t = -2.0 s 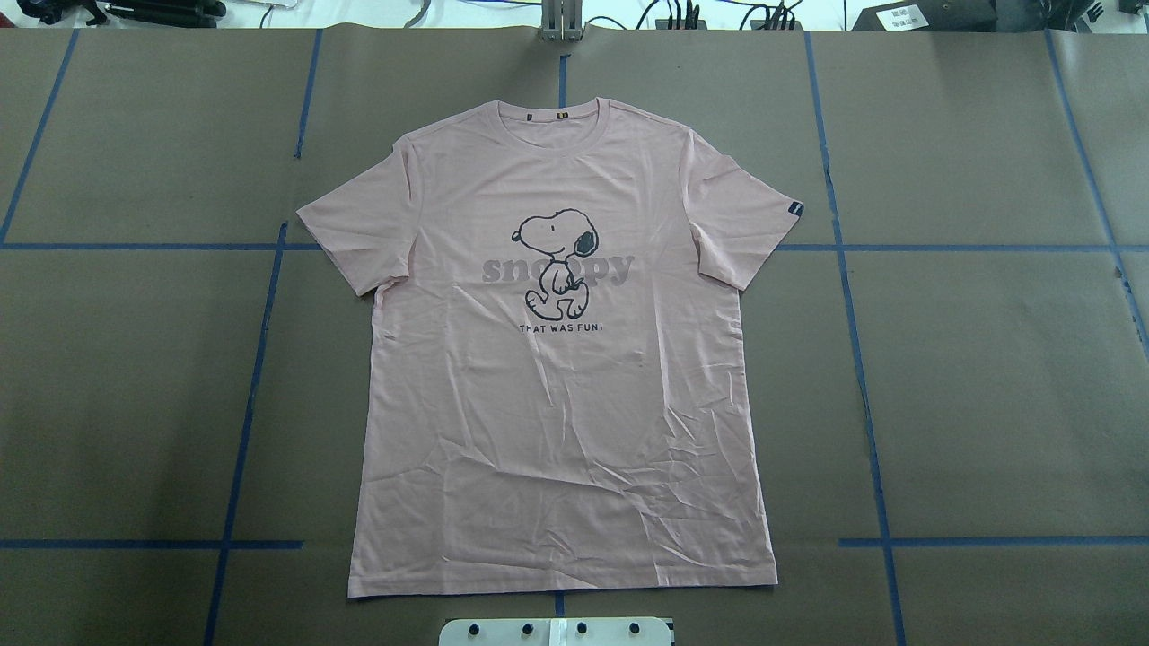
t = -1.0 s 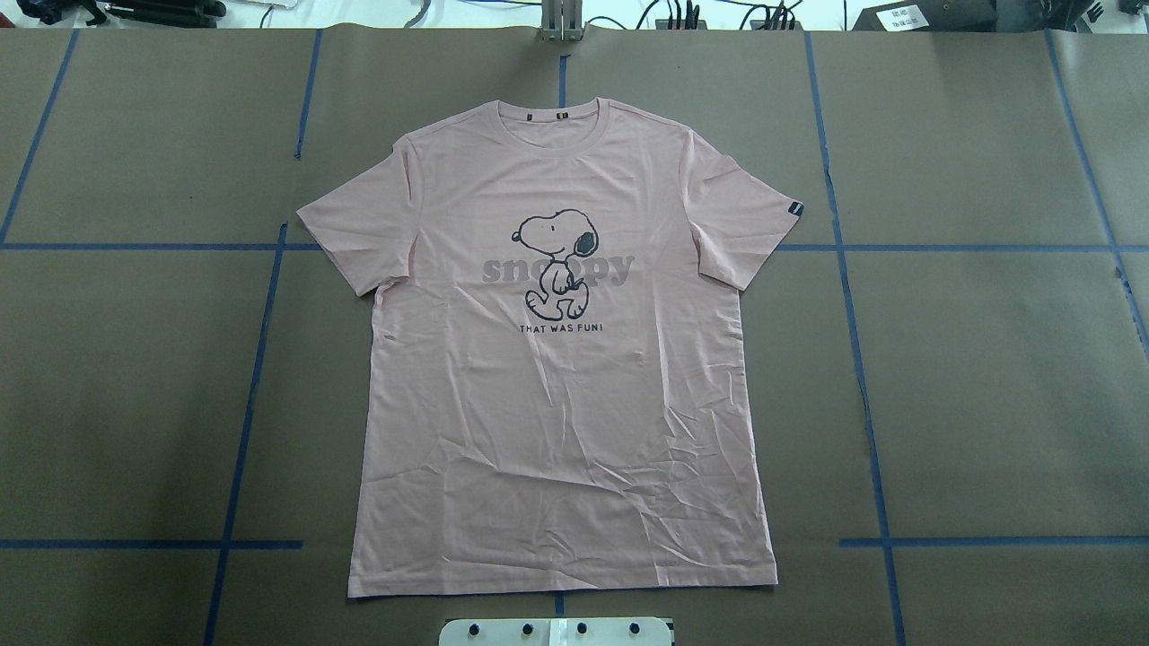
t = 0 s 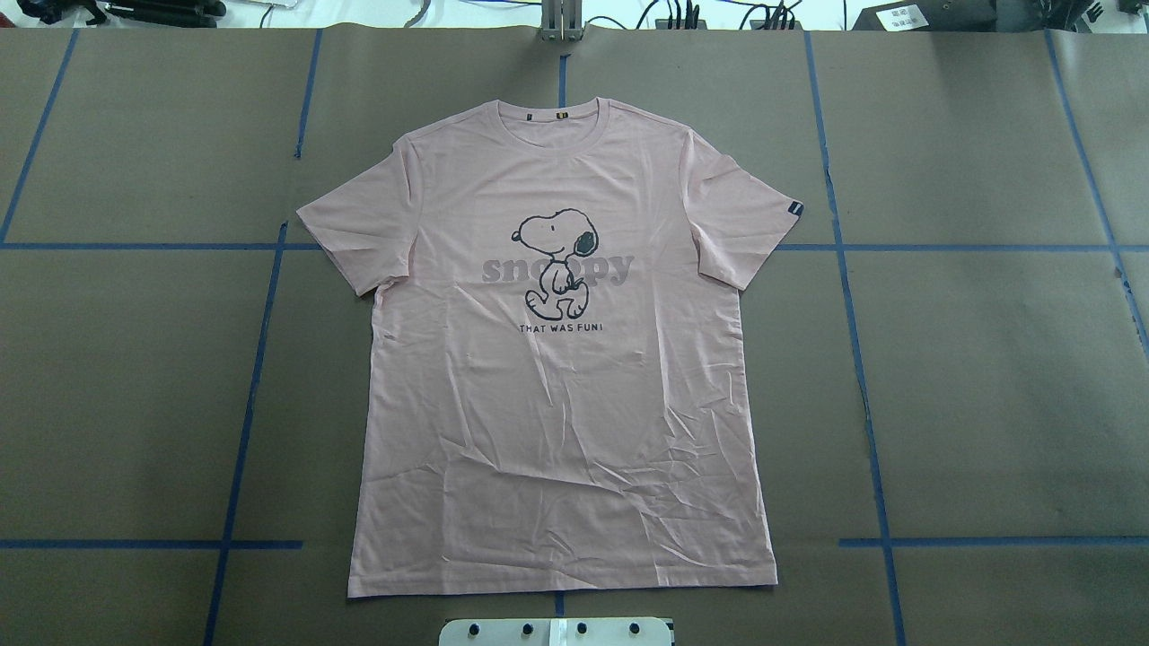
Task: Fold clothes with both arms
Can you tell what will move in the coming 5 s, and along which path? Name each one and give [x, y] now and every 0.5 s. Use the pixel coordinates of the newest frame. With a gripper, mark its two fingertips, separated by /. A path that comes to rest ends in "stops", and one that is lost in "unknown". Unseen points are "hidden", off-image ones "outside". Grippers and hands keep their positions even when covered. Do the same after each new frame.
robot's left gripper: outside [18, 16]/[74, 37] [81, 47]/[136, 69] [105, 48]/[161, 72] stops
robot's right gripper: outside [1135, 56]/outside [930, 46]/[1003, 47] [802, 130]/[864, 131] [774, 175]/[822, 174] [778, 193]/[814, 193] [780, 202]/[816, 203] [775, 211]/[809, 212] [779, 214]/[806, 214] [780, 213]/[799, 213] [776, 204]/[778, 204]

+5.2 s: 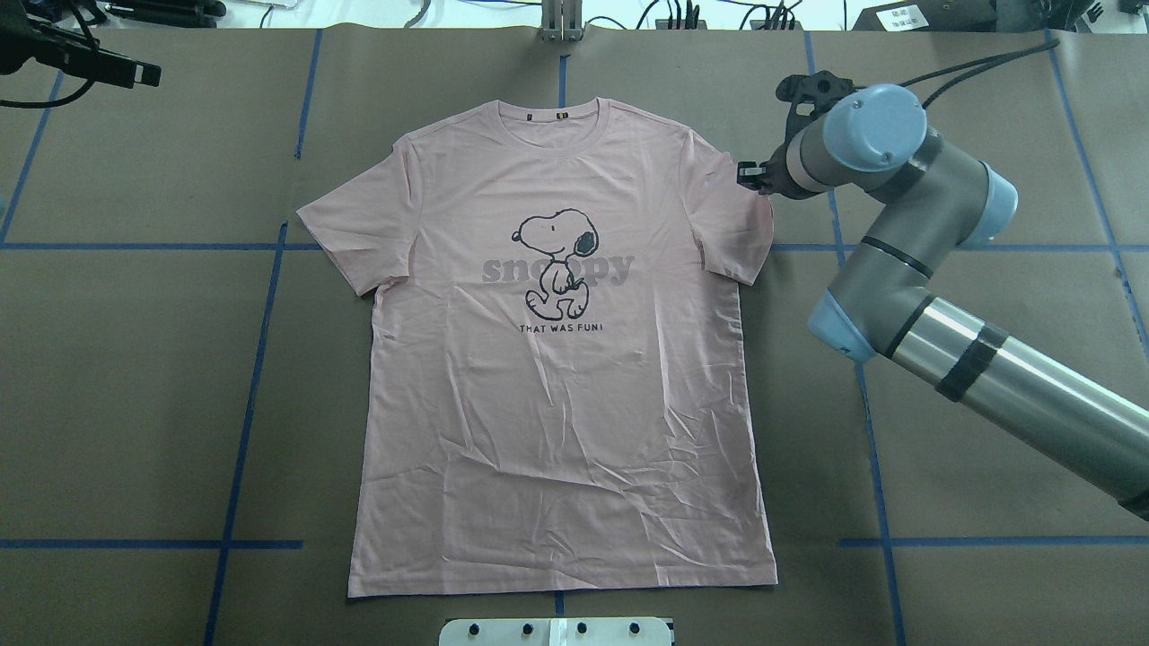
robot's left gripper: [104, 51]/[159, 77] [103, 52]/[159, 78] [102, 54]/[158, 79] [110, 55]/[166, 79] [180, 81]/[240, 89] [235, 139]/[291, 144] [275, 187]/[323, 190] [282, 199]/[325, 201] [294, 209]/[331, 212] [300, 211]/[330, 214] [306, 213]/[328, 215]
robot's right gripper: [763, 191]/[764, 191] [681, 171]/[683, 171] [649, 192]/[650, 192] [616, 170]/[653, 171] [682, 92]/[749, 86] [793, 76]/[859, 66] [804, 81]/[870, 70] stops

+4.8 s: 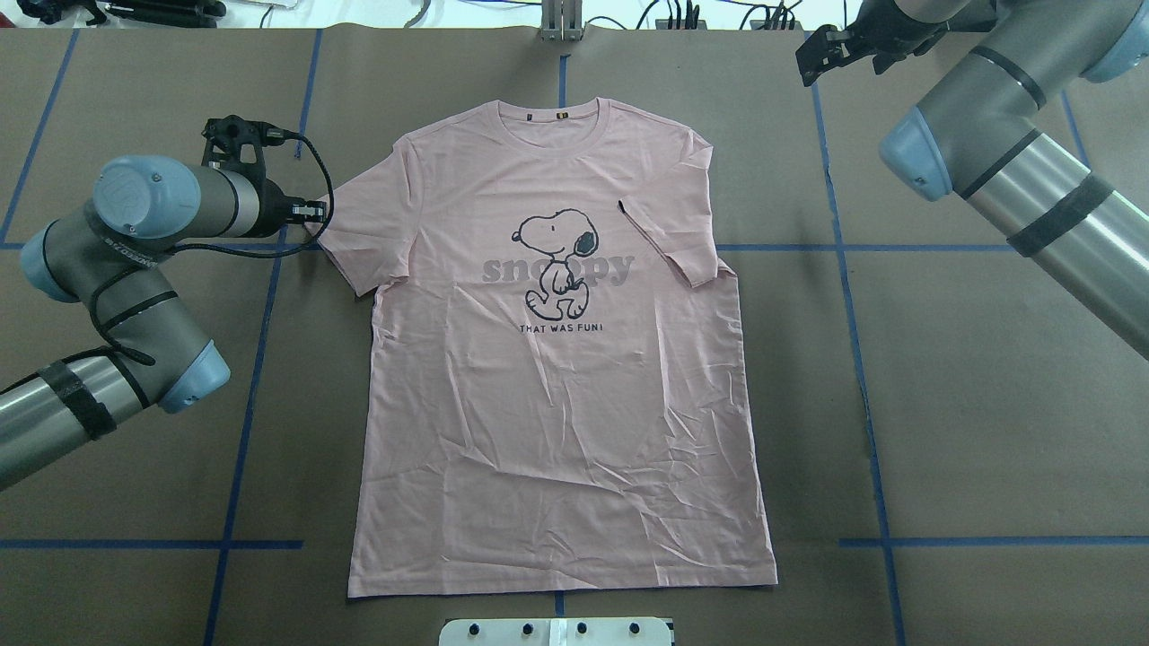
robot's left gripper: [302, 212]/[329, 214] [318, 213]/[322, 214] [334, 202]/[335, 202] [404, 177]/[405, 177] [455, 171]/[456, 171] [450, 175]/[485, 173] [446, 253]/[515, 253] [429, 400]/[500, 397] [372, 513]/[443, 509] [335, 536]/[396, 532] [344, 571]/[394, 566]
robot's right gripper: [806, 81]/[871, 70] [806, 82]/[871, 70] [806, 81]/[871, 70] [804, 81]/[870, 70] [803, 81]/[868, 70] [797, 84]/[864, 75] [731, 193]/[801, 200] [692, 388]/[766, 407] [668, 489]/[740, 507] [666, 498]/[739, 516] [665, 498]/[737, 516]

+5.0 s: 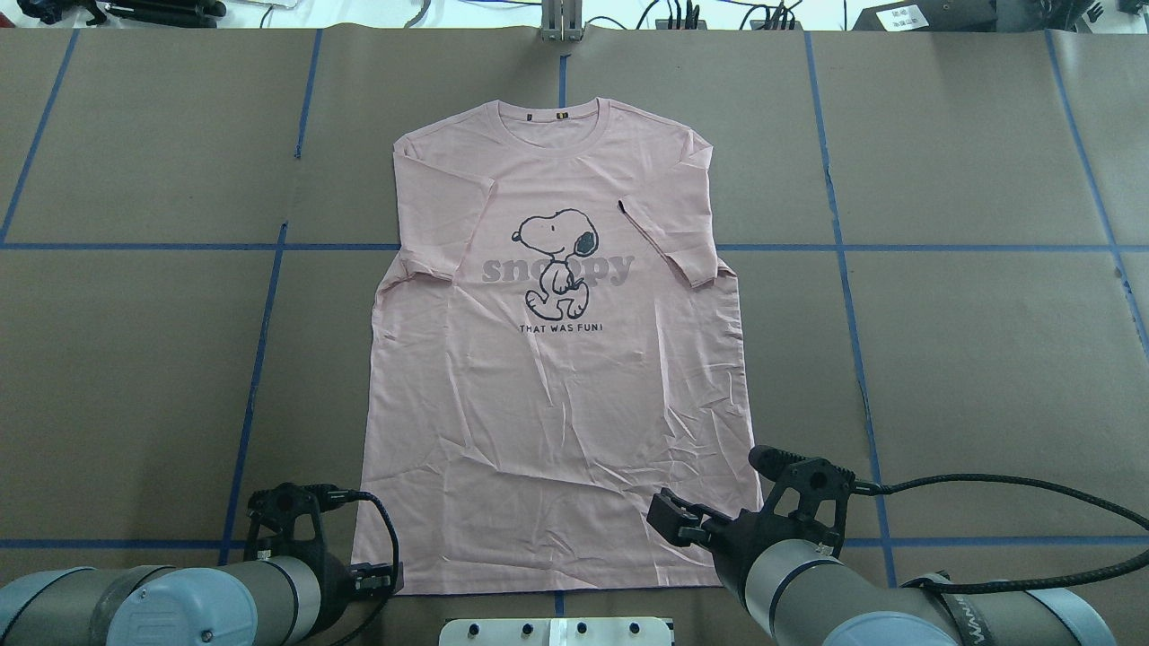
robot's left gripper: [344, 574]/[394, 569] [352, 588]/[394, 583] [356, 587]/[390, 583] [375, 584]/[376, 584] [375, 576]/[376, 576] [379, 571]/[380, 571] [389, 570]/[390, 570] [393, 570]/[394, 569] [395, 571]/[396, 570] stops
robot's right gripper: [665, 498]/[737, 516] [666, 498]/[738, 516] [664, 497]/[737, 516] [663, 497]/[736, 516] [709, 505]/[777, 522] [741, 539]/[798, 553] [737, 554]/[785, 566] [732, 559]/[779, 570] [733, 556]/[781, 567] [752, 558]/[756, 559] [751, 548]/[753, 548]

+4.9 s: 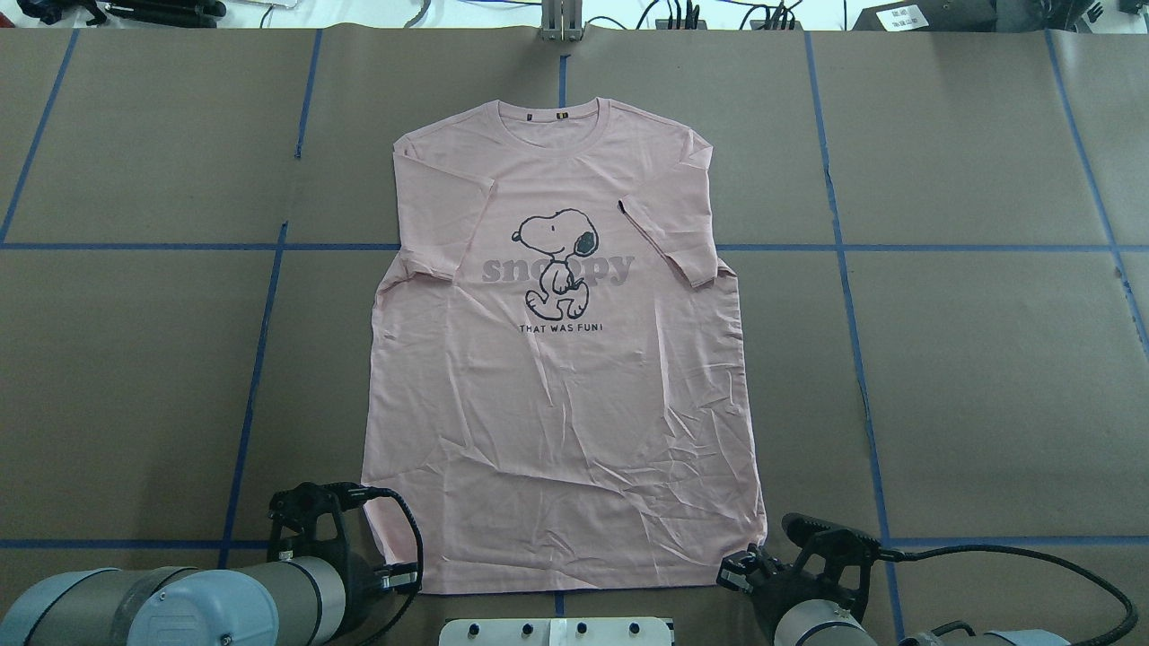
pink Snoopy T-shirt: [558, 357] [558, 347] [560, 342] [560, 395] [557, 380] [557, 341] [551, 323] [548, 318] stops
robot's left gripper: [399, 570]/[400, 570] [405, 561]/[407, 561] [412, 522]/[413, 522] [393, 570]/[395, 570] [417, 491]/[418, 491] [399, 344]/[401, 344] [373, 241]/[374, 240] [376, 212]/[377, 212] [375, 214]/[377, 214] [369, 214]/[384, 213] [329, 234]/[386, 236]
robot's right gripper: [752, 552]/[753, 553] [755, 512]/[757, 513] [758, 471]/[760, 471] [763, 537]/[765, 537] [747, 449]/[749, 450] [736, 301]/[737, 302] [722, 207]/[723, 208] [698, 173]/[699, 173] [710, 177]/[711, 178] [694, 177]/[721, 184] [673, 164]/[738, 172]

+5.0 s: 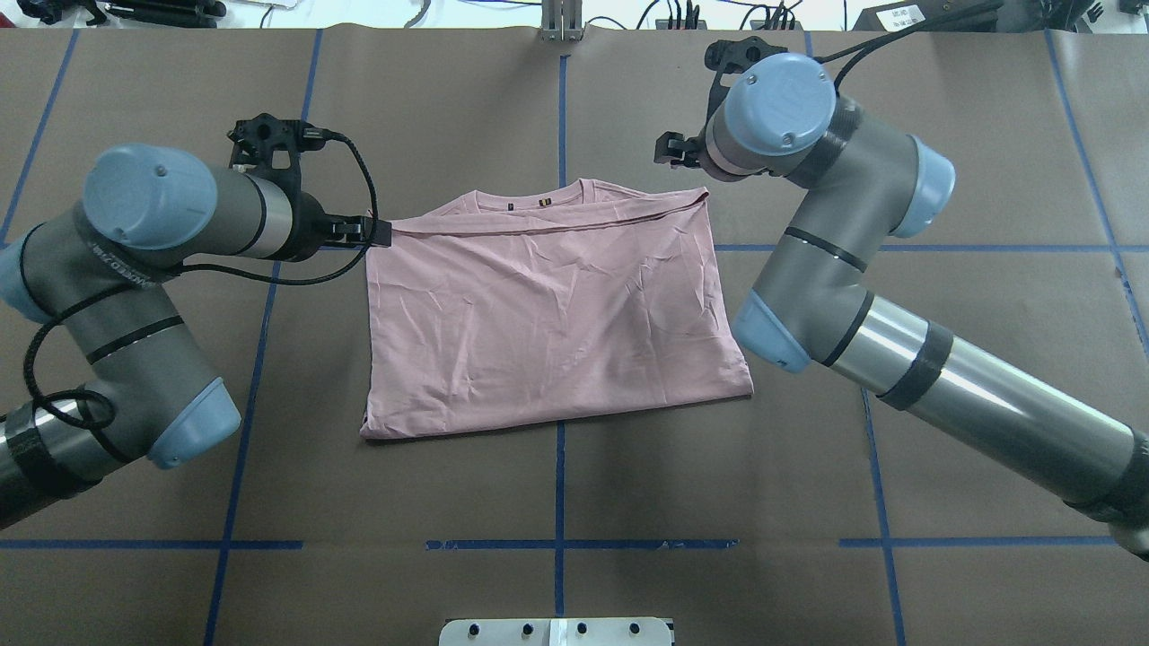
pink Snoopy T-shirt: [548, 310] [548, 310] [548, 310] [548, 310] [548, 310] [547, 308] [536, 301] [502, 278] [487, 262] [473, 246] [459, 229]
robot's left gripper: [326, 241]/[385, 243] [345, 355]/[397, 349] [371, 402]/[411, 397] [364, 413]/[403, 408] [375, 427]/[402, 425] [392, 431]/[394, 431] [361, 383]/[362, 383] [306, 241]/[308, 241] [328, 123]/[329, 123] [296, 93]/[323, 101] [259, 72]/[316, 92]
robot's right gripper: [679, 163]/[744, 170] [718, 154]/[785, 156] [720, 152]/[788, 154] [721, 152]/[788, 154] [721, 153]/[789, 155] [722, 152]/[790, 154] [723, 151]/[791, 153] [722, 152]/[790, 154] [722, 152]/[790, 154] [713, 152]/[781, 157] [648, 172]/[707, 190]

